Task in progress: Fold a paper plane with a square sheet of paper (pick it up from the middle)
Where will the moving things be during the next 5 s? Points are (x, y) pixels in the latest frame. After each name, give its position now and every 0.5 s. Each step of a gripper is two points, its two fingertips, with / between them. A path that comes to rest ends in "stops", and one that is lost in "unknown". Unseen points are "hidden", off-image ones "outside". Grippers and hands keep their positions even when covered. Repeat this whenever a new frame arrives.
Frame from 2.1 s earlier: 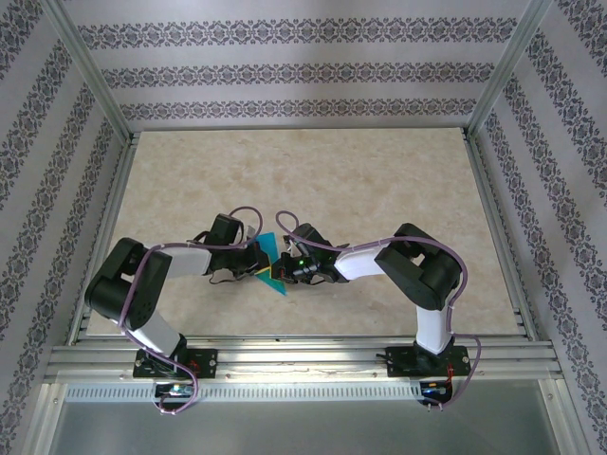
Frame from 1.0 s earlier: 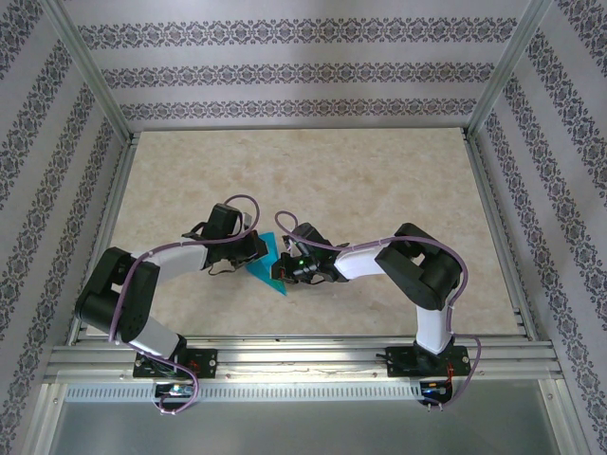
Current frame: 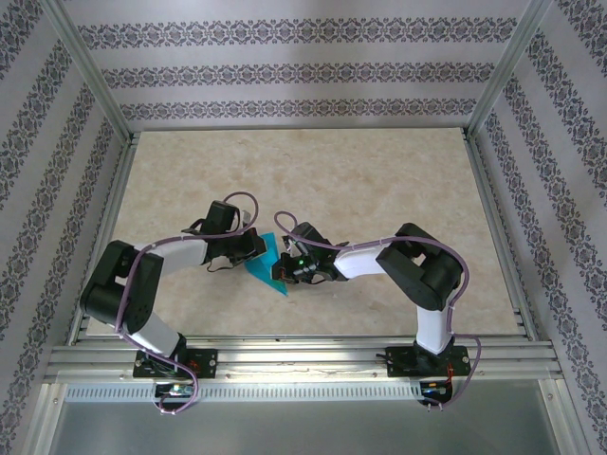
robot's left gripper: (265, 250)/(266, 250) (264, 255)/(265, 254) (266, 253)/(267, 253) (266, 252)/(267, 252) (256, 243)/(257, 243) (247, 231)/(248, 231) (246, 223)/(246, 222) (263, 245)/(264, 245) stops
robot's right gripper: (273, 277)/(273, 277) (275, 278)/(275, 278) (275, 277)/(275, 277) (275, 277)/(275, 277) (276, 276)/(276, 276) (276, 277)/(276, 277) (278, 278)/(278, 278) (279, 279)/(279, 279) (266, 262)/(267, 262) (268, 265)/(269, 265) (290, 287)/(291, 288)

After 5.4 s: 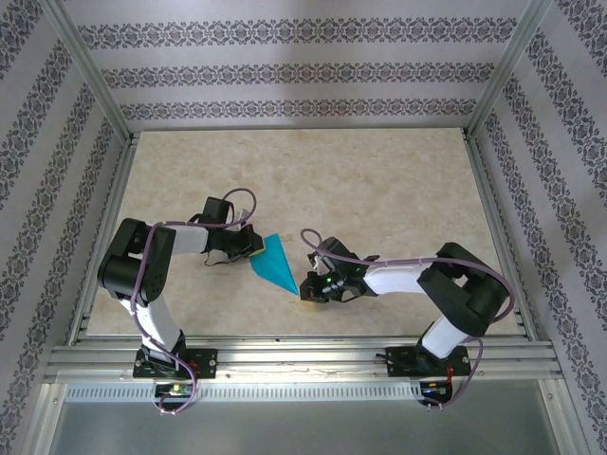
robot's left gripper: (264, 248)/(264, 248) (263, 248)/(264, 248) (263, 249)/(264, 249) (254, 244)/(254, 243) (245, 229)/(246, 228) (271, 248)/(272, 247) (269, 255)/(270, 255) stops
robot's right gripper: (301, 297)/(301, 297) (276, 271)/(277, 271) (280, 278)/(280, 278) (280, 278)/(280, 278) (280, 279)/(280, 279) (280, 280)/(280, 280) (293, 291)/(295, 292) (300, 293)/(307, 296) (301, 293)/(306, 296) (297, 285)/(302, 288) (298, 287)/(304, 290)

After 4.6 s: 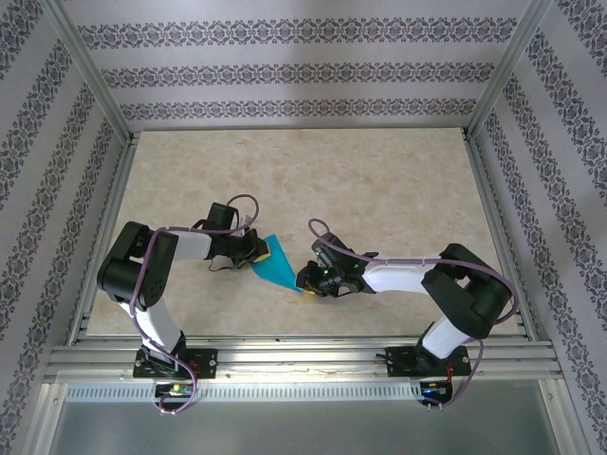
teal folded paper: (274, 263) (274, 263) (273, 263) (272, 263) (276, 261) (298, 252) (319, 243) (312, 257) (299, 265) (293, 264) (290, 265)
robot's left gripper: (269, 254)/(269, 253) (269, 254)/(269, 253) (268, 254)/(269, 253) (268, 253)/(269, 253) (268, 253)/(269, 253) (264, 225)/(272, 220) (232, 209)/(245, 204) (213, 214)/(228, 207) (235, 225)/(245, 220) (246, 226)/(253, 221) (272, 245)/(275, 243)
robot's right gripper: (298, 285)/(303, 288) (298, 287)/(304, 290) (295, 285)/(300, 288) (294, 286)/(298, 288) (290, 282)/(290, 282) (310, 268)/(310, 268) (368, 238)/(369, 238) (309, 287)/(315, 281) (304, 273)/(310, 273) (291, 278)/(292, 278) (283, 276)/(284, 277)

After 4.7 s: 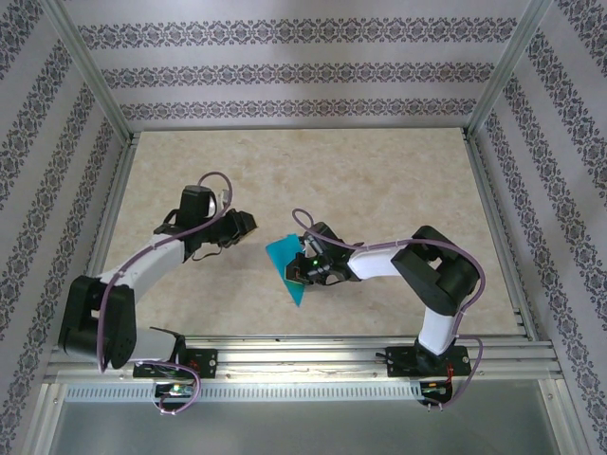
teal folded paper: (289, 264) (291, 265) (294, 264) (295, 264) (295, 264) (295, 264) (295, 263) (295, 263) (296, 261) (300, 256) (303, 253)
robot's left gripper: (254, 229)/(258, 225) (279, 252)/(281, 251) (279, 254)/(279, 254) (280, 254)/(280, 253) (280, 254)/(280, 253) (281, 253)/(281, 252) (281, 252)/(282, 252) (281, 252)/(282, 252) (282, 252)/(282, 252) (288, 243)/(288, 243) (284, 228)/(293, 229)
robot's right gripper: (286, 278)/(288, 278) (283, 275)/(284, 276) (303, 258)/(309, 262) (310, 263)/(316, 267) (307, 270)/(312, 275) (301, 262)/(306, 267) (300, 252)/(308, 257) (300, 250)/(307, 254) (298, 248)/(303, 252) (305, 245)/(306, 245) (314, 246)/(314, 246)

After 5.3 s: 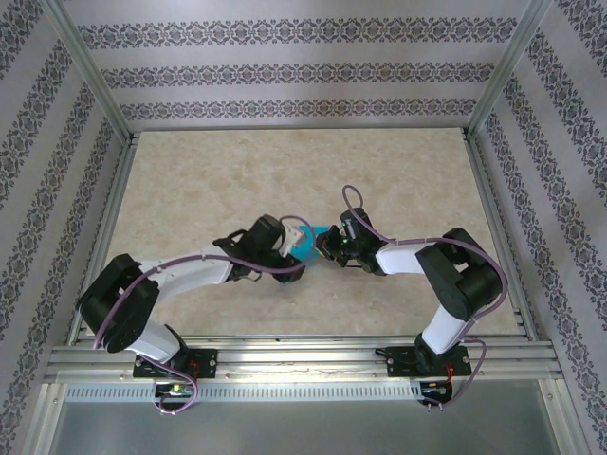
teal folded paper: (304, 250) (307, 248) (308, 247) (307, 247) (309, 248) (311, 249) (314, 251) (321, 254) (322, 255) (326, 251) (328, 251)
robot's left gripper: (292, 262)/(302, 268) (293, 268)/(302, 278) (298, 263)/(307, 274) (298, 265)/(302, 270) (297, 263)/(301, 268) (297, 264)/(298, 265) (302, 265)/(303, 265) (310, 271)/(311, 271) (313, 276)/(314, 276) (318, 269)/(319, 269) (321, 269)/(321, 269)
robot's right gripper: (314, 244)/(315, 244) (315, 242)/(315, 242) (315, 242)/(315, 242) (315, 242)/(315, 242) (315, 242)/(315, 242) (313, 239)/(316, 243) (336, 221)/(356, 236) (356, 245)/(371, 254) (330, 260)/(338, 263) (327, 258)/(331, 260) (327, 252)/(329, 253)

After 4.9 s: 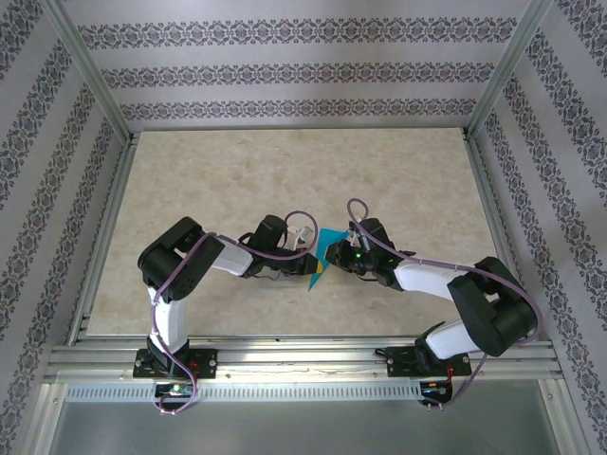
robot's left gripper: (321, 269)/(321, 269) (322, 269)/(322, 269) (320, 268)/(321, 268) (320, 268)/(321, 268) (319, 267)/(319, 267) (317, 266)/(318, 266) (317, 266)/(317, 266) (315, 265)/(316, 265) (309, 270)/(312, 268) (307, 273)/(311, 272) (305, 276)/(307, 275)
robot's right gripper: (326, 254)/(329, 256) (328, 248)/(330, 250) (327, 249)/(329, 251) (324, 244)/(326, 246) (326, 243)/(329, 244) (322, 241)/(324, 243) (318, 243)/(320, 245) stops

